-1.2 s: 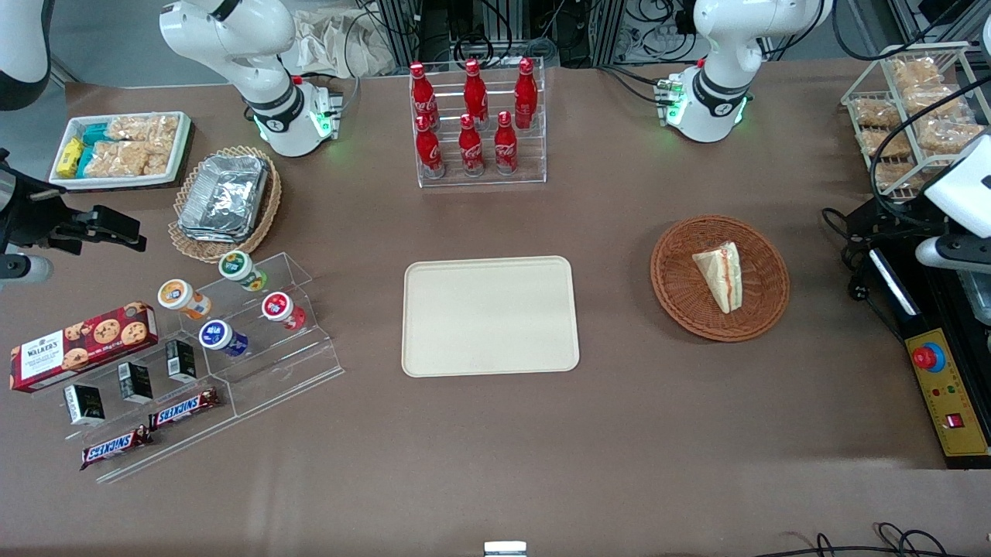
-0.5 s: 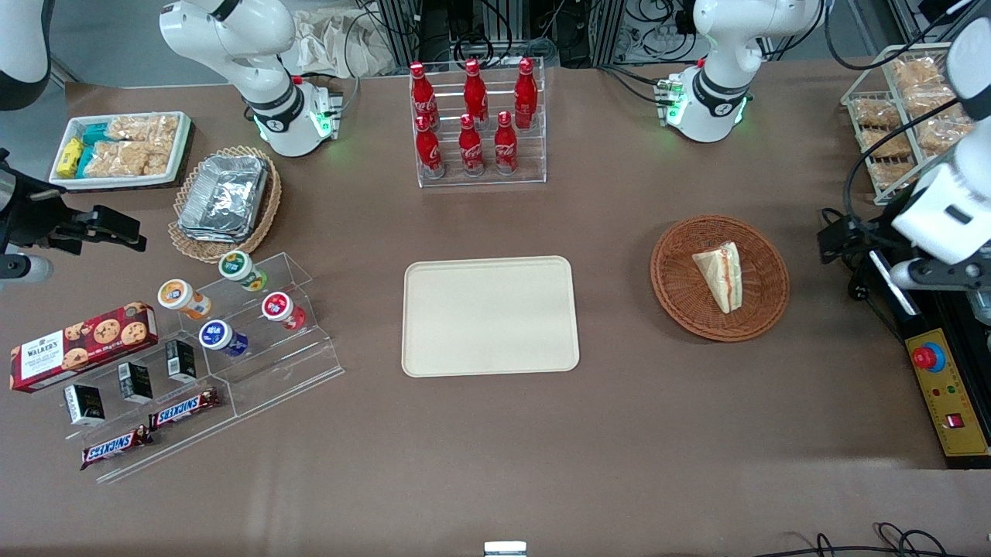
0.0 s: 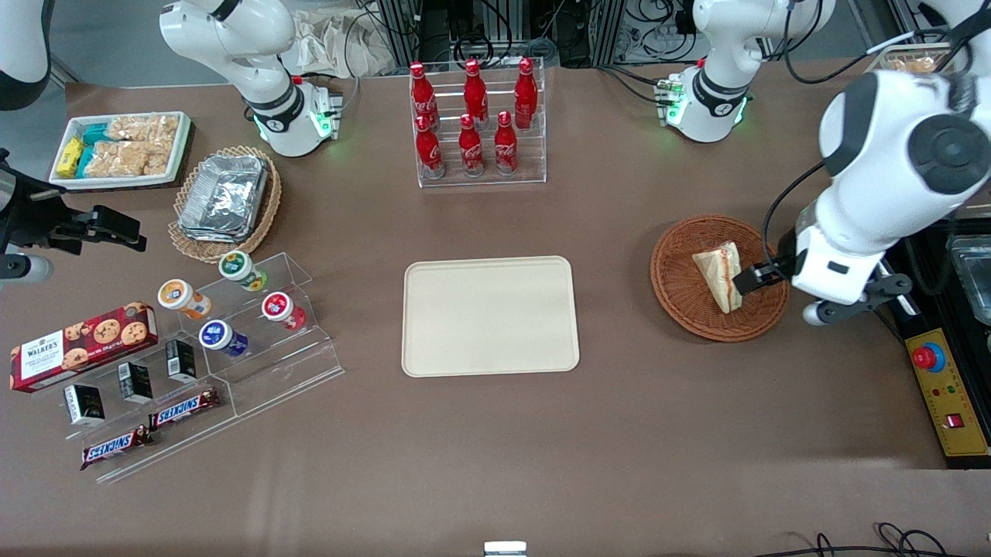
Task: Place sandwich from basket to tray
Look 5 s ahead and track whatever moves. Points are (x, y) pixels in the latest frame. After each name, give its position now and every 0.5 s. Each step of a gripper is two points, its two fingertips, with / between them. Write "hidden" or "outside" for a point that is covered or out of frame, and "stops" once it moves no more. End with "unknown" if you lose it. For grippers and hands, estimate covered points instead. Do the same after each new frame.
wrapped triangular sandwich: (720, 275) (720, 275) (720, 275) (720, 275) (720, 276) (720, 277) (695, 278) (670, 278) hidden hidden hidden
gripper: (742, 292)/(792, 272) (709, 302)/(744, 276) (722, 291)/(753, 263) (717, 284)/(747, 258) (709, 279)/(736, 256) (716, 277)/(727, 267) (754, 253)/(763, 248) (697, 253)/(709, 250) (595, 271)/(606, 270) (561, 295)/(571, 295) (552, 304)/(562, 303)

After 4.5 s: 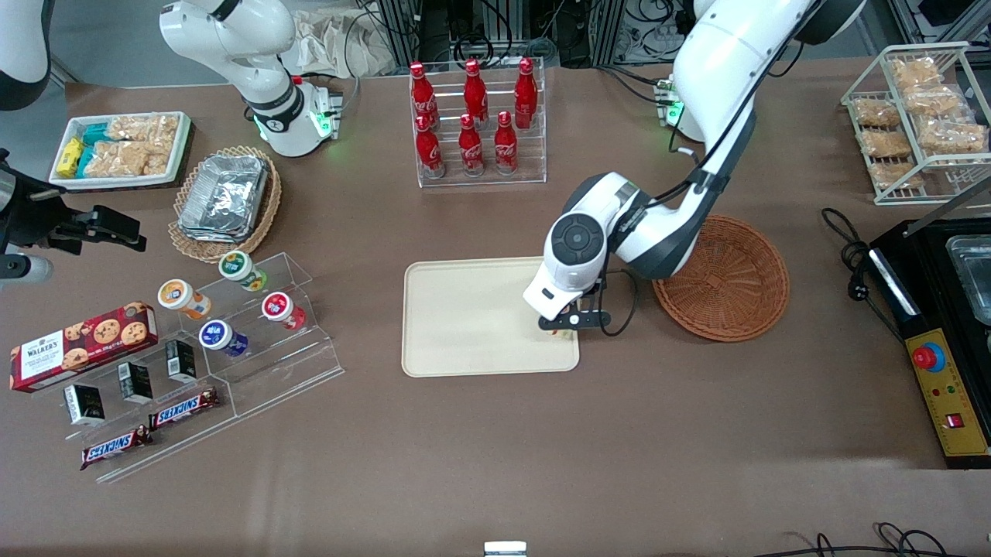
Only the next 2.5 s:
gripper: (563, 294)/(572, 293) (553, 303)/(562, 302) (538, 307)/(573, 305) (540, 318)/(585, 308) (660, 287)/(716, 273) (814, 251)/(879, 251)

